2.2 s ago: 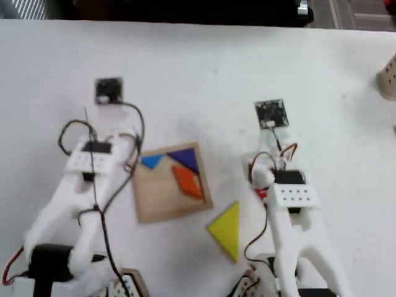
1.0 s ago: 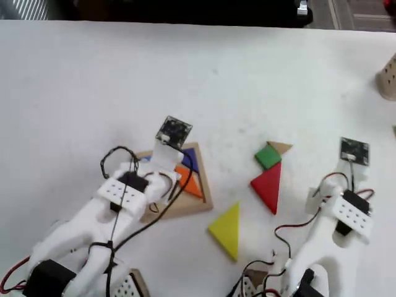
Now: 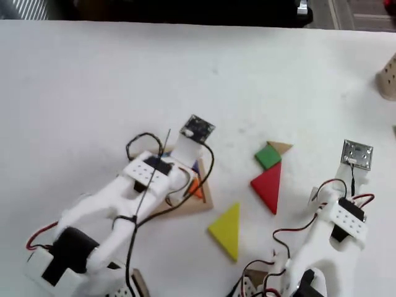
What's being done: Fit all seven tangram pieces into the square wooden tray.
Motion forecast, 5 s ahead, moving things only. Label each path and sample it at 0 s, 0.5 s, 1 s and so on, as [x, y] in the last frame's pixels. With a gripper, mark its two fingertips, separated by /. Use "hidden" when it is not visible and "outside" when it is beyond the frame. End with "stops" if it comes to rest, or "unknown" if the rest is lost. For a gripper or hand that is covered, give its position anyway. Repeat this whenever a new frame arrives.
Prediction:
left gripper: [174, 179]/[180, 183] [179, 179]/[185, 183] [180, 179]/[186, 182] [167, 174]/[173, 178] [153, 170]/[160, 173] [152, 170]/[159, 173] [132, 163]/[139, 165] [120, 163]/[127, 165] [117, 164]/[124, 166] [113, 161]/[119, 163] [114, 165]/[121, 167]
right gripper: [317, 199]/[340, 205] [317, 199]/[340, 205] [317, 199]/[340, 205] [317, 199]/[340, 205] [317, 199]/[340, 205] [317, 199]/[340, 205] [314, 201]/[337, 205] [294, 190]/[319, 191] [263, 169]/[288, 167] [251, 160]/[275, 156] [255, 165]/[278, 159]

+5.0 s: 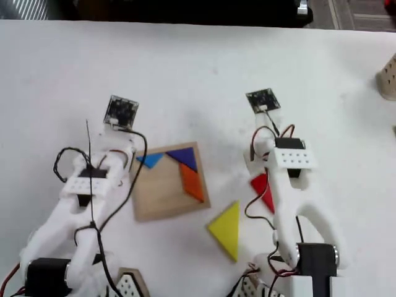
left gripper: [114, 165]/[121, 167] [108, 165]/[114, 167] [106, 165]/[113, 166] [106, 165]/[113, 166] [106, 165]/[113, 166] [106, 165]/[113, 166] [106, 165]/[113, 166] [105, 165]/[112, 166] [95, 163]/[102, 163] [77, 153]/[84, 152] [69, 148]/[75, 146]
right gripper: [255, 165]/[278, 159] [255, 163]/[278, 155] [256, 161]/[279, 152] [258, 161]/[279, 149] [260, 161]/[279, 147] [260, 163]/[278, 150] [260, 164]/[276, 152] [258, 162]/[274, 150] [228, 161]/[244, 150] [194, 166]/[210, 153] [176, 172]/[190, 158]

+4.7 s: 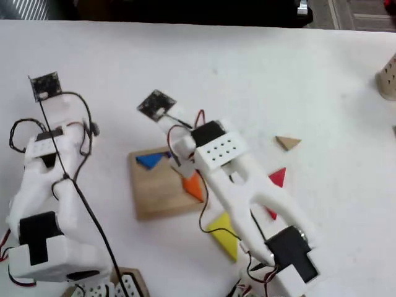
left gripper: [70, 147]/[77, 146] [68, 148]/[75, 146] [70, 148]/[76, 147] [83, 152]/[90, 151] [129, 161]/[136, 162] [136, 165]/[142, 166] [128, 163]/[135, 165] [123, 163]/[130, 166] [119, 163]/[125, 167] [109, 158]/[115, 160] [132, 161]/[138, 163]
right gripper: [184, 169]/[200, 155] [171, 175]/[184, 159] [175, 180]/[191, 161] [228, 179]/[249, 168] [249, 181]/[272, 173] stops

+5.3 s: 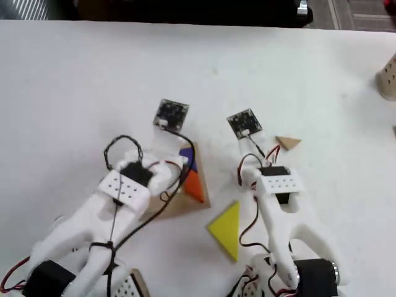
left gripper: [157, 172]/[164, 174] [172, 176]/[178, 179] [162, 175]/[169, 178] [152, 174]/[159, 177] [130, 168]/[137, 169] [140, 173]/[147, 175] [144, 173]/[151, 175] [148, 173]/[155, 174] [115, 162]/[122, 162] [87, 152]/[94, 151] [82, 146]/[89, 144]
right gripper: [248, 182]/[271, 173] [256, 178]/[279, 171] [256, 178]/[279, 171] [256, 178]/[279, 171] [256, 178]/[279, 171] [256, 178]/[279, 171] [256, 178]/[279, 171] [256, 178]/[279, 171] [260, 175]/[284, 169] [265, 168]/[289, 163] [273, 150]/[297, 148]

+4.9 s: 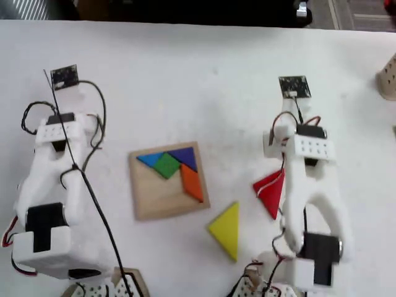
small tan triangle: hidden hidden hidden [285, 153] hidden hidden hidden hidden hidden hidden [176, 184]
right gripper: [272, 150]/[297, 148] [274, 149]/[298, 147] [276, 148]/[298, 146] [278, 147]/[299, 144] [278, 158]/[299, 153] [278, 160]/[295, 154] [277, 159]/[291, 154] [257, 158]/[271, 152] [206, 161]/[220, 155] [181, 181]/[192, 172] [205, 186]/[220, 175]

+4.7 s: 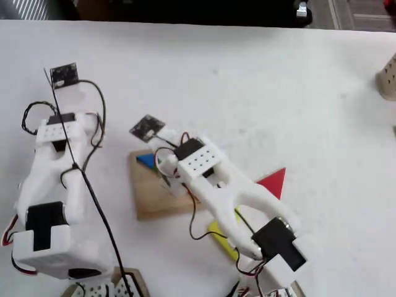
square wooden tray: [168, 181] [168, 181] [168, 181] [168, 181] [168, 181] [168, 181] [168, 181] [168, 181] [168, 181] [168, 181] [182, 182]
small blue triangle: [150, 160] [150, 160] [150, 160] [150, 160] [150, 160] [150, 160] [150, 160] [150, 160] [150, 160] [150, 160] [176, 155]
purple triangle: hidden [184, 157] [184, 157] [184, 157] [184, 157] [184, 157] [184, 157] [184, 157] [184, 157] [184, 157] [207, 168]
orange parallelogram: [192, 183] [192, 183] [192, 183] [192, 183] [192, 183] [192, 183] [192, 183] [192, 183] [192, 183] [192, 183] [202, 195]
green square: [166, 165] [166, 165] [166, 165] [166, 165] [166, 165] [166, 165] [166, 165] hidden [166, 164] [166, 164] [186, 167]
small tan triangle: hidden [176, 184] [176, 184] hidden hidden hidden hidden hidden [178, 176] [178, 176] [191, 184]
left gripper: [82, 145]/[89, 143] [85, 148]/[92, 146] [95, 160]/[101, 159] [142, 187]/[148, 189] [166, 193]/[172, 197] [170, 189]/[176, 192] [171, 186]/[177, 189] [166, 183]/[173, 186] [123, 171]/[130, 173] [129, 174]/[136, 176] [150, 163]/[157, 165]
right gripper: [173, 188]/[184, 178] [226, 184]/[244, 173] [247, 174]/[267, 168] [252, 172]/[273, 167] stops

